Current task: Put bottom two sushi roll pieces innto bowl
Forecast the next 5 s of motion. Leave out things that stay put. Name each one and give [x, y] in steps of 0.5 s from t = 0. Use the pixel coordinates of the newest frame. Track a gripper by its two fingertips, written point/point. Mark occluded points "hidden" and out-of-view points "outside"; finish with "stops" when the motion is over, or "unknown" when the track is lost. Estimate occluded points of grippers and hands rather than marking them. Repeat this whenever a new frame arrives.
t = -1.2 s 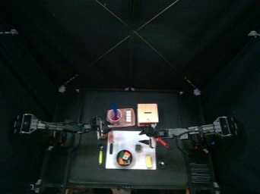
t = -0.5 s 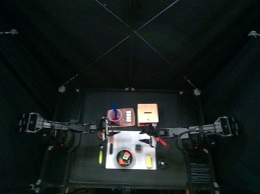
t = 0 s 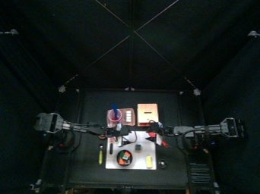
dark green sushi roll piece: [138, 148] [138, 148] [138, 148] [137, 148] [129, 145] [121, 141] [114, 139] [107, 137] [102, 135] stops
robot's left gripper: [133, 135]/[132, 145] [139, 145]/[138, 155] [141, 145]/[140, 155] [141, 142]/[140, 152] [141, 142]/[140, 151] [129, 138]/[128, 146] [114, 133]/[112, 142] [106, 130]/[106, 138] [104, 131]/[104, 139] [105, 129]/[105, 138] [110, 126]/[110, 136]
robot's right gripper: [146, 139]/[147, 131] [150, 140]/[151, 132] [150, 140]/[151, 132] [151, 141]/[152, 133] [151, 140]/[152, 133] [151, 140]/[152, 133] [151, 141]/[152, 133] [151, 140]/[152, 133] [150, 140]/[151, 133] stops

